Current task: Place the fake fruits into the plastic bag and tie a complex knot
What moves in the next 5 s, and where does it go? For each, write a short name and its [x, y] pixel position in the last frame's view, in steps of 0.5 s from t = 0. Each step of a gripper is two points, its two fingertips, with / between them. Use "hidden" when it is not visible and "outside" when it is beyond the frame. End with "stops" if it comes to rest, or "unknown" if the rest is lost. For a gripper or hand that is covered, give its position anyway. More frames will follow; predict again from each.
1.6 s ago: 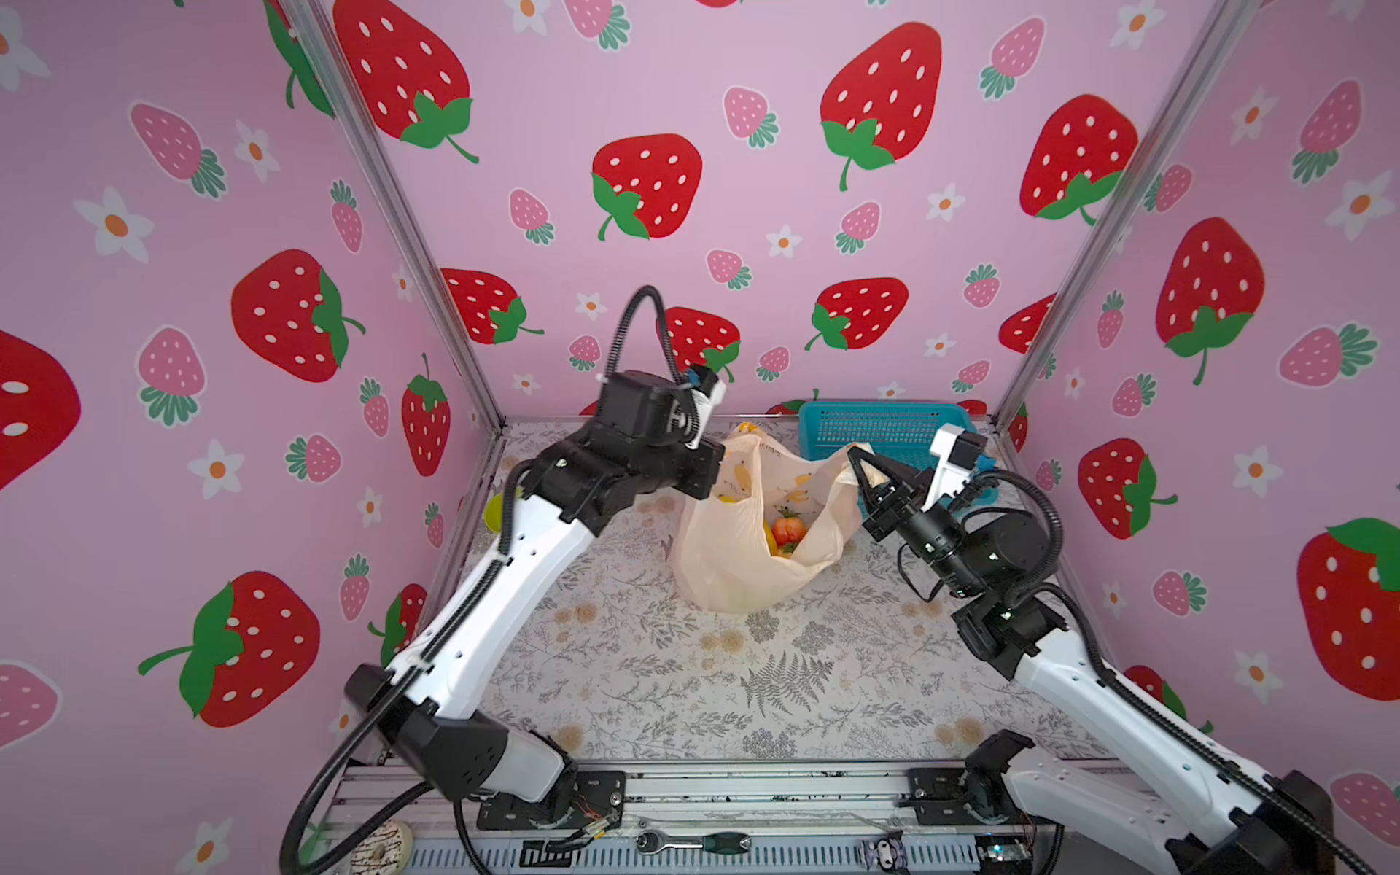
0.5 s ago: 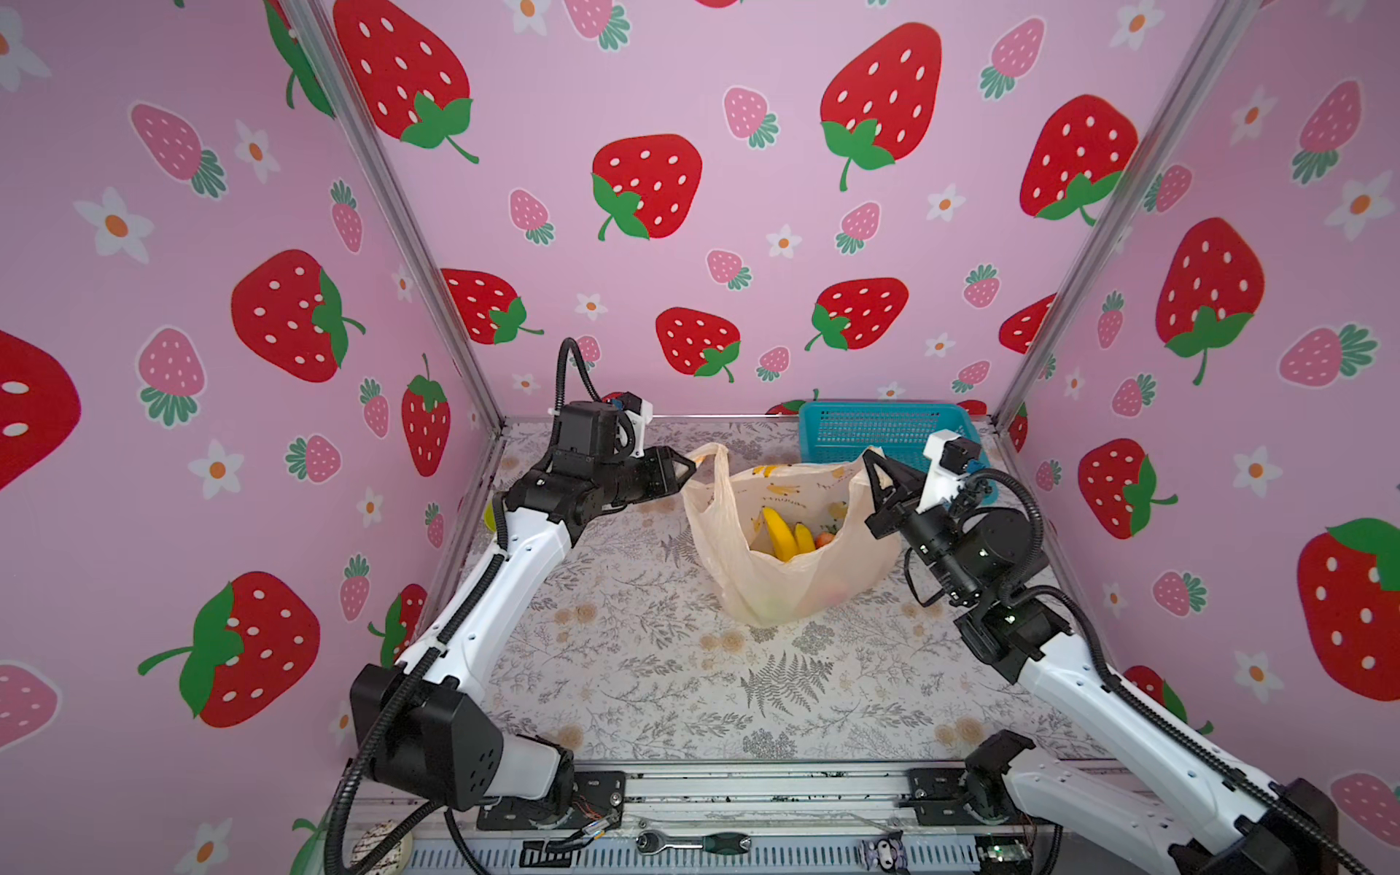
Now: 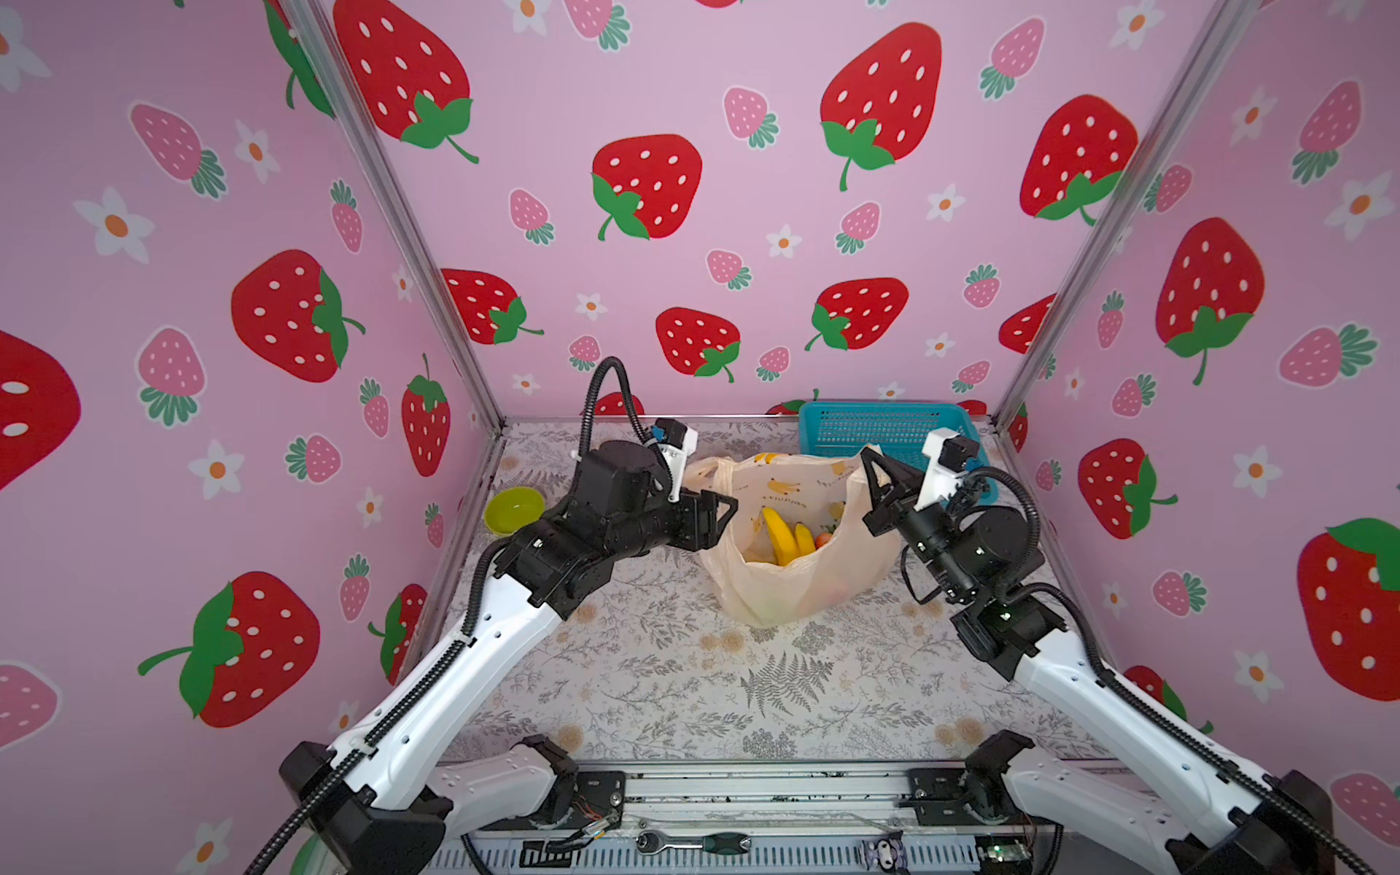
translucent cream plastic bag: [792, 542] [796, 533] [798, 532] [796, 541] [794, 542] [774, 540] [770, 538] [765, 536] stops
robot's left gripper: [700, 497]/[735, 503] [731, 474]/[746, 477] [696, 443]/[697, 443] [712, 461]/[712, 461] [712, 462]/[712, 462] [710, 461]/[711, 461] [712, 464]/[712, 464] [712, 465]/[712, 465] [696, 462]/[707, 463] [681, 462]/[715, 475] [711, 475]/[729, 481]
robot's right gripper: [870, 455]/[870, 455] [872, 454]/[872, 454] [921, 437]/[921, 437] [880, 424]/[904, 420] [844, 407]/[897, 386] [727, 537]/[750, 483] [700, 527]/[725, 472] [692, 516]/[704, 466] [700, 504]/[701, 503] [708, 517]/[708, 516] [706, 522]/[706, 522]

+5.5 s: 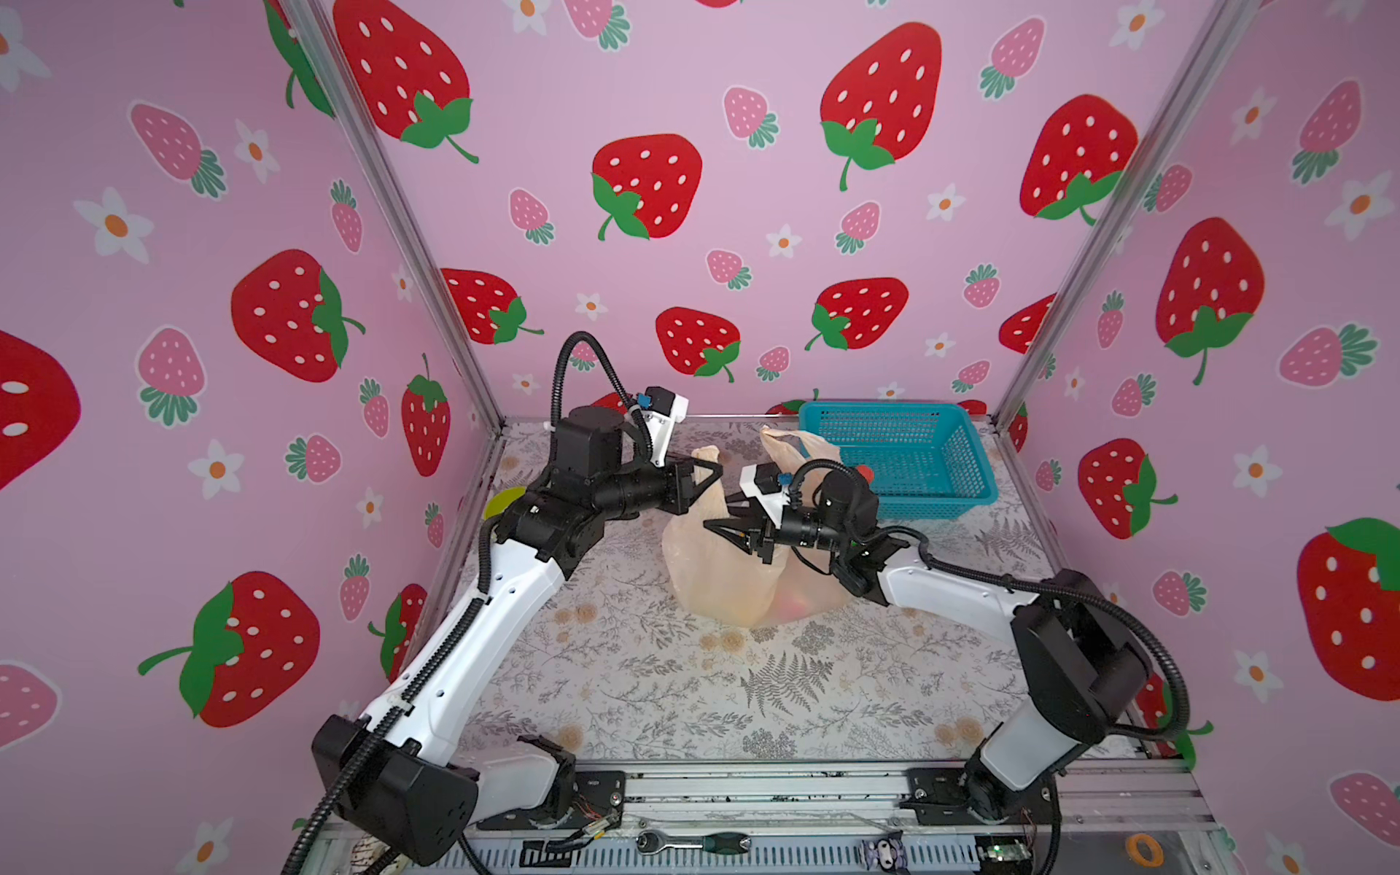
robot's right gripper: [707, 527]/[711, 511] [693, 527]/[722, 490] [688, 496]/[717, 478] [687, 487]/[709, 478] [697, 516]/[717, 507] [682, 510]/[711, 486] [691, 517]/[708, 507] [693, 520]/[731, 491] [736, 543]/[768, 503] [791, 497]/[822, 475] [802, 498]/[802, 498]

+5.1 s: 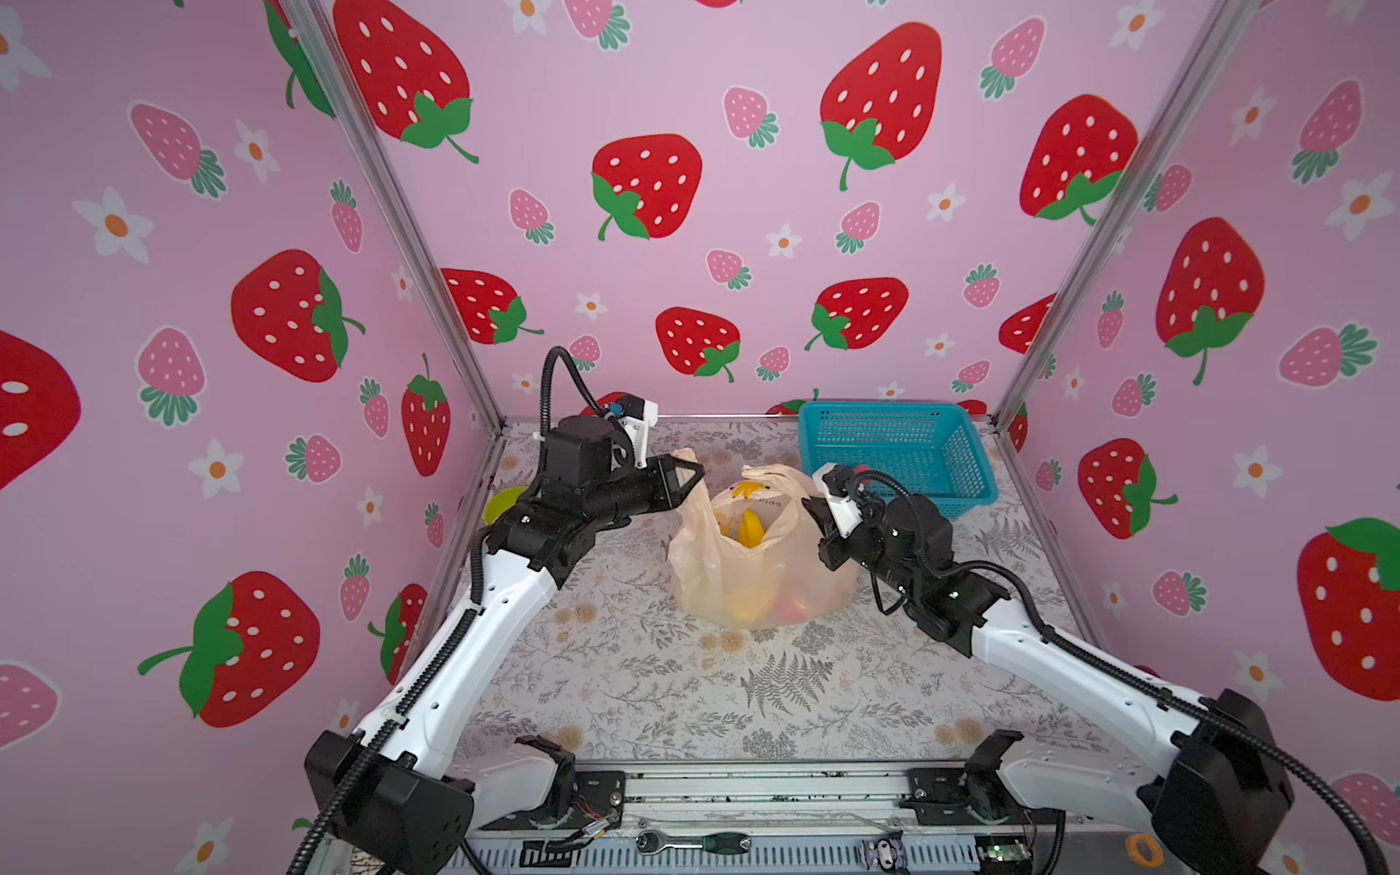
robot's left gripper: [696, 471]/[702, 470] [670, 462]/[699, 477] [770, 482]/[788, 527] [789, 506]/[791, 511] [788, 507]/[788, 507] [790, 512]/[791, 512] [798, 511]/[798, 511] [801, 511]/[801, 511] stops
robot's right gripper: [805, 501]/[805, 501] [805, 514]/[805, 514] [807, 519]/[807, 519] [808, 519]/[808, 519] [815, 537]/[845, 491] [784, 541]/[791, 519] [788, 553]/[803, 523] [779, 519]/[815, 494] [806, 500]/[828, 498] [804, 522]/[829, 515] [779, 492]/[817, 482]

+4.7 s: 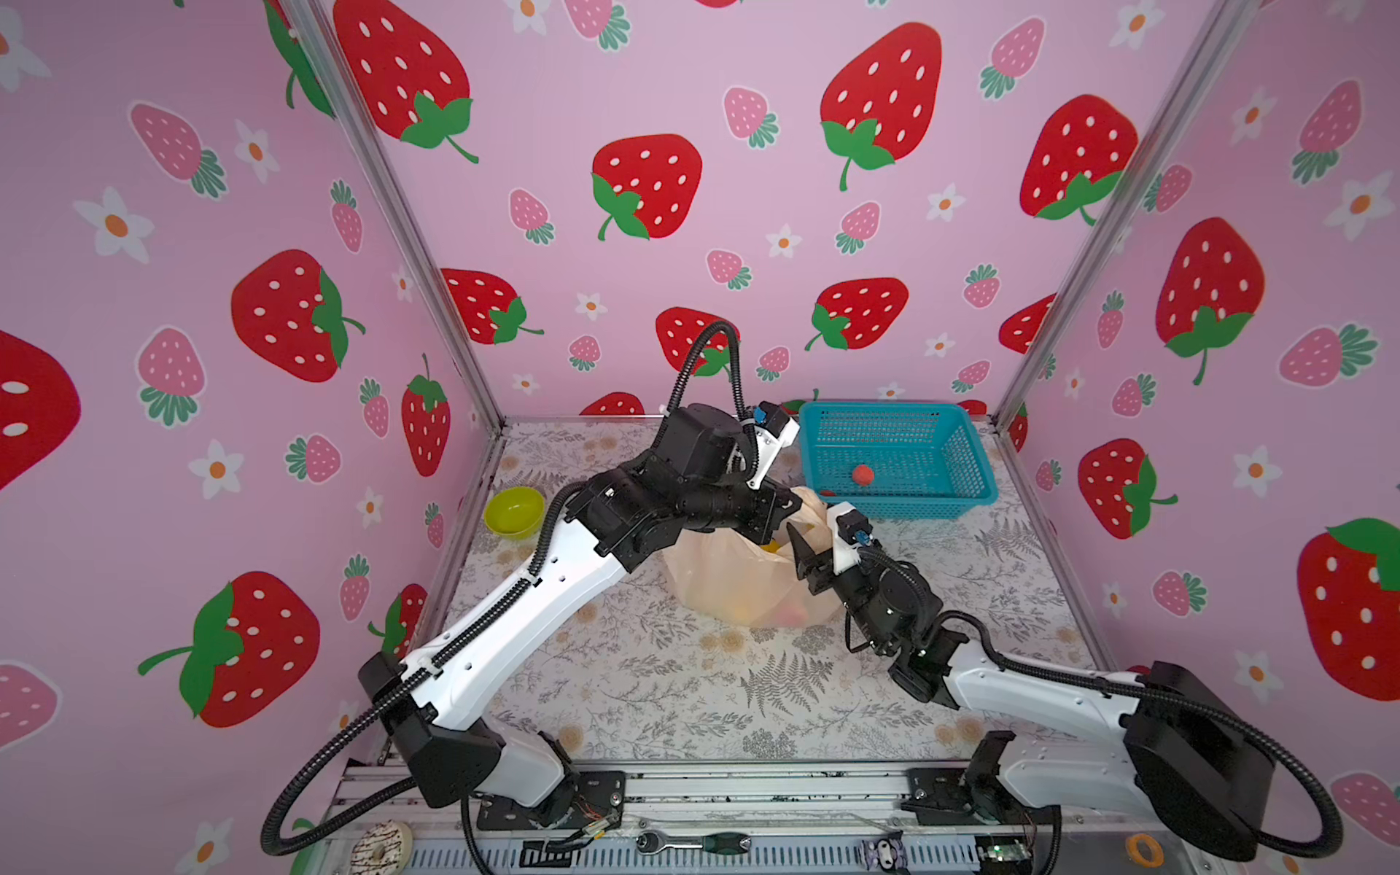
robot's right gripper: [790, 526]/[827, 511] [788, 483]/[828, 479] [813, 479]/[846, 482] [810, 513]/[831, 509] [788, 512]/[828, 472] [767, 539]/[768, 525] [777, 545]/[777, 545] [792, 537]/[801, 504] [805, 542]/[823, 501] [814, 554]/[825, 513] [811, 515]/[812, 514]

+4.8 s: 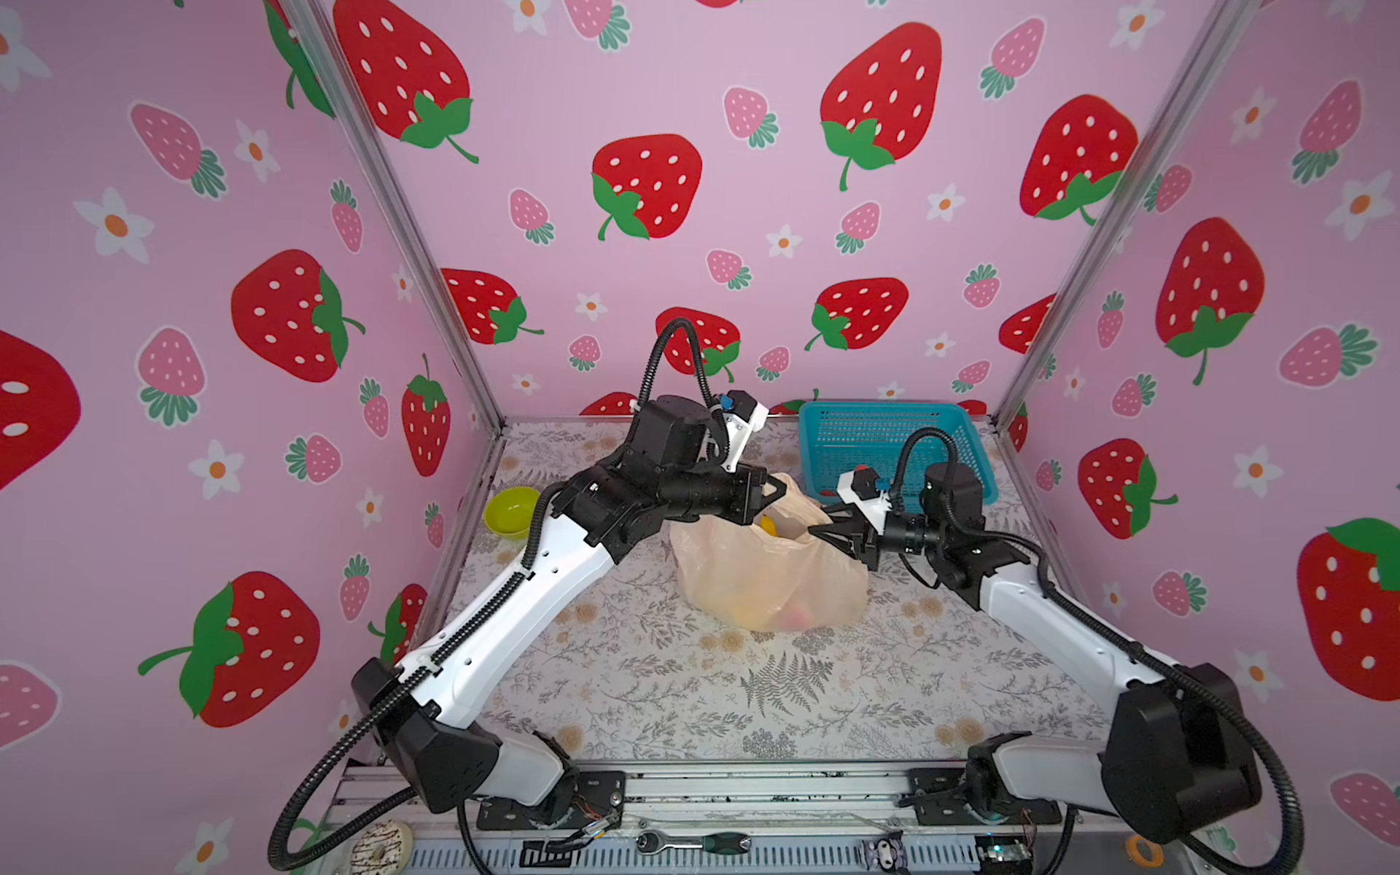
robot's left gripper: [785, 489]/[785, 490] [764, 478]/[785, 484] [657, 477]/[699, 493] [687, 467]/[725, 492] [723, 483]/[725, 484] [778, 519]/[778, 520] [777, 513]/[777, 513] [775, 510]/[775, 510] [771, 510]/[771, 511] stops
robot's right gripper: [811, 531]/[814, 518] [815, 510]/[815, 510] [816, 506]/[816, 506] [816, 506]/[816, 506] [820, 506]/[820, 506] [823, 507]/[823, 507] [822, 507]/[824, 506] [813, 514]/[828, 491] [800, 517]/[813, 473] [788, 517]/[794, 472] [781, 520]/[782, 479]

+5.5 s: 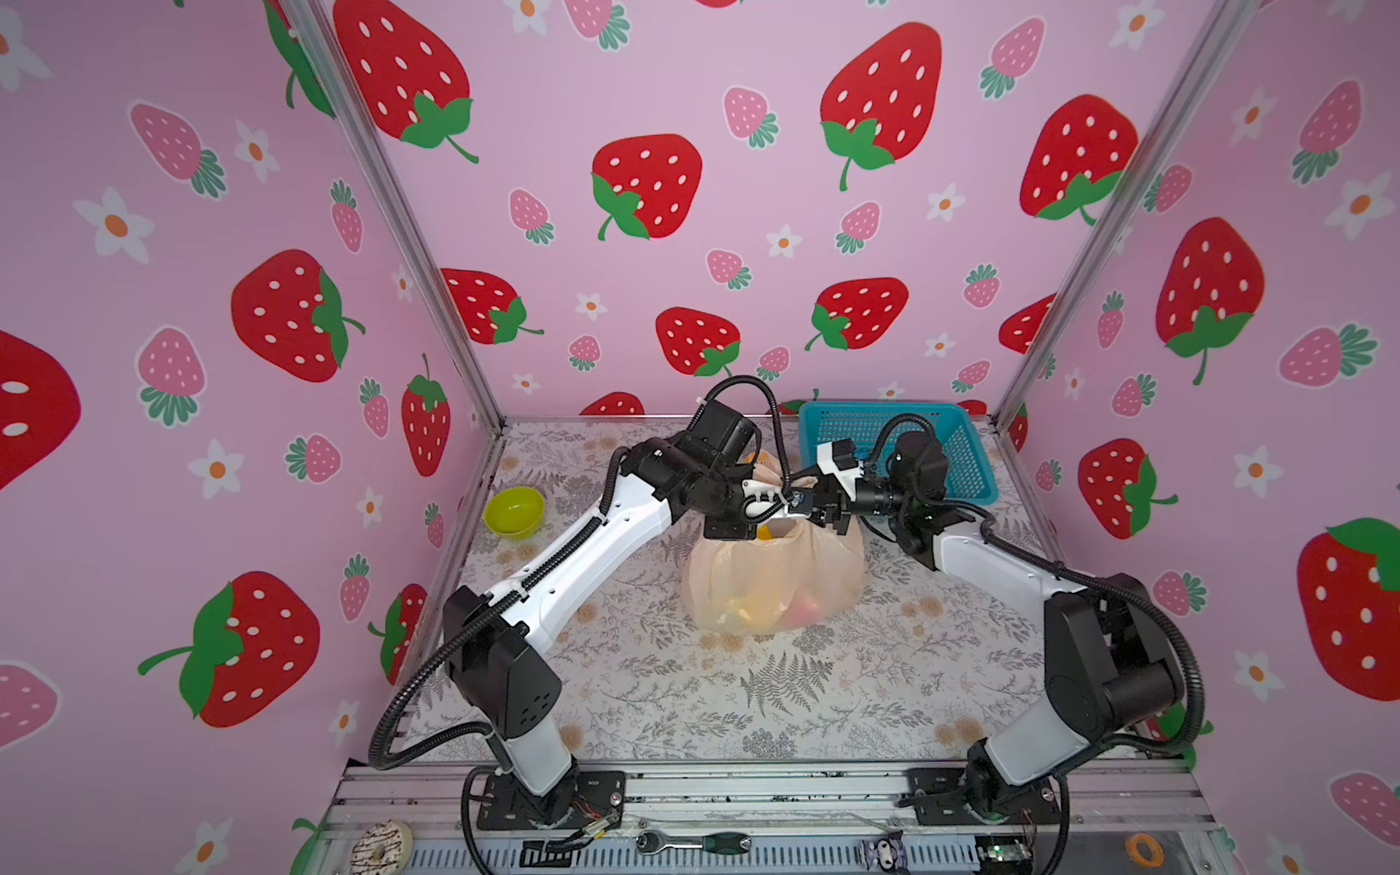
robot's left gripper: [761, 517]/[761, 517] [753, 497]/[754, 517] [745, 463]/[754, 495] [775, 477]/[775, 478] [778, 479]/[778, 479] [783, 482]/[783, 482] [783, 478]/[783, 478] [790, 502]/[791, 502] [786, 500]/[790, 506] [771, 499]/[782, 511] [754, 460]/[776, 480]
robot's right gripper: [779, 508]/[779, 490] [781, 496]/[781, 496] [791, 504]/[791, 504] [794, 498]/[795, 496] [792, 507]/[798, 488] [789, 500]/[794, 480] [792, 487]/[792, 486] [793, 477]/[793, 477] stops

